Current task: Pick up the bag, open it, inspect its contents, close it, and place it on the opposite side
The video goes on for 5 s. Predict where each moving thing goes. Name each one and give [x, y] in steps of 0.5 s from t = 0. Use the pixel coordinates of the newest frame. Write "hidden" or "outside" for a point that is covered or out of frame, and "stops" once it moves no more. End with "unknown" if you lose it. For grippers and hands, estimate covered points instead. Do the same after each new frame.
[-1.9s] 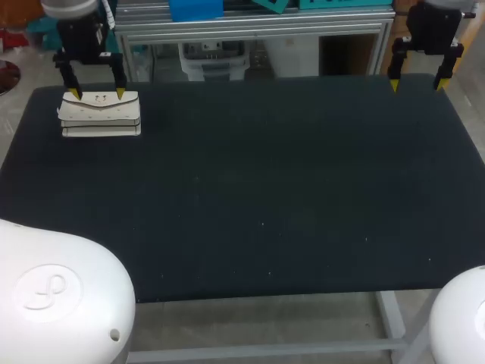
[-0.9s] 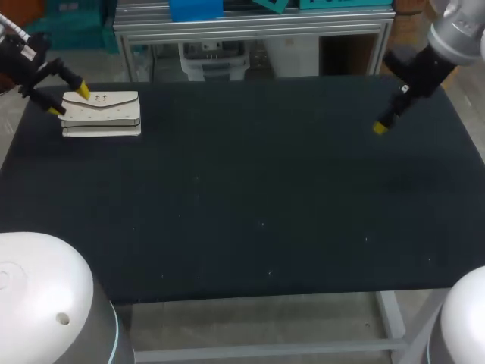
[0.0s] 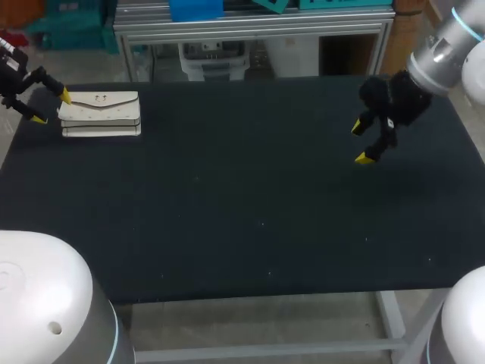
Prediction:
white handbag: [100, 114] [100, 114] [103, 115] [134, 132] [151, 140] [175, 152] [205, 162] [235, 167] [246, 168] [249, 176] [253, 184]
robot's left gripper: [54, 108] [57, 109] [66, 113] [91, 125] [113, 134] [134, 144] [167, 158] [198, 169] [210, 173] [209, 184] [214, 188]
robot's right gripper: [360, 143] [342, 158] [339, 163] [337, 164] [338, 164] [326, 168] [325, 173] stops

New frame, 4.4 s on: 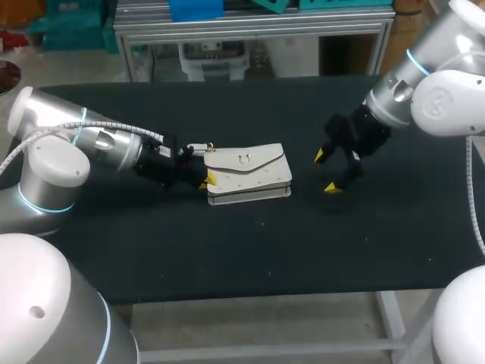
white handbag: [248, 174] [252, 184] [253, 184] [253, 184] [253, 184] [253, 184] [253, 184] [253, 184] [253, 183] stops
robot's left gripper: [210, 182] [212, 187] [197, 169] [175, 142] [181, 132] [180, 134] [185, 140] [196, 147] [201, 154] [206, 159] [209, 160]
robot's right gripper: [326, 172] [325, 172] [325, 172] [321, 165] [304, 174] [289, 179] [285, 182] [283, 186] stops

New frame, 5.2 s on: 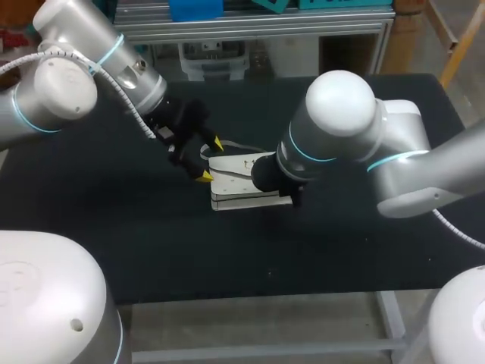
robot's left gripper: [212, 161] [218, 165] [223, 164] [228, 173] [237, 175] [238, 164] [232, 144] [232, 153] [233, 155] [238, 148] [236, 145]

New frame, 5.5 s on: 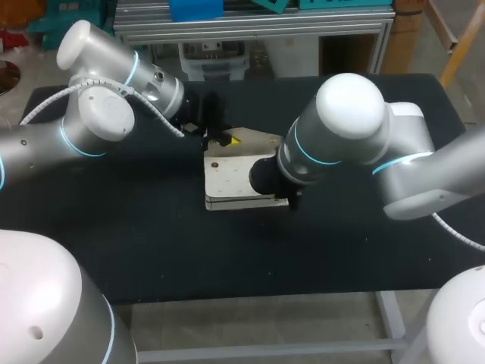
white handbag: [246, 171] [242, 161] [243, 155] stops
robot's left gripper: [235, 138] [233, 125] [232, 118] [234, 114] stops
robot's right gripper: [275, 188] [281, 171] [281, 151] [279, 139] [274, 133] [266, 140] [268, 149] [269, 136] [263, 142] stops

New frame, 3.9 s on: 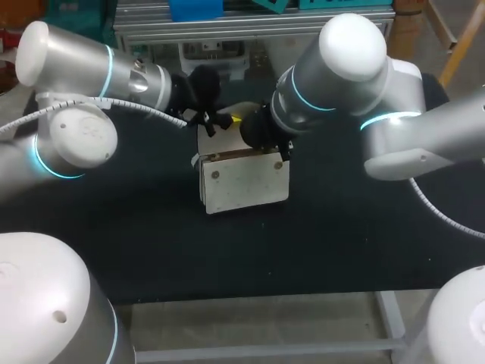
robot's right gripper: [263, 142] [264, 146] [264, 145] [263, 139] [263, 145] [263, 150] [265, 150] [262, 150] [265, 156] stops

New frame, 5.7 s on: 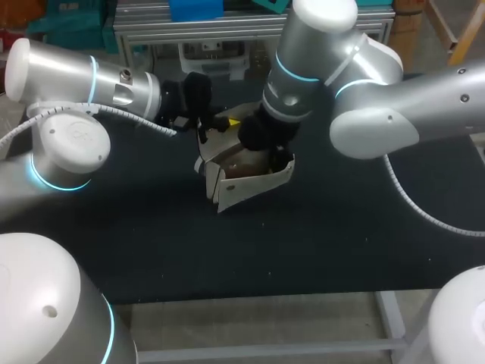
white handbag: [245, 157] [246, 149] [255, 161] [251, 167] [251, 170] [254, 168] [253, 174] [254, 177] stops
robot's left gripper: [233, 120] [234, 119] [237, 124] [236, 126] [245, 127] [246, 135] [244, 143] [246, 149] stops
robot's right gripper: [263, 156] [262, 145] [262, 136] [268, 136] [280, 160] [287, 184] [284, 197] stops

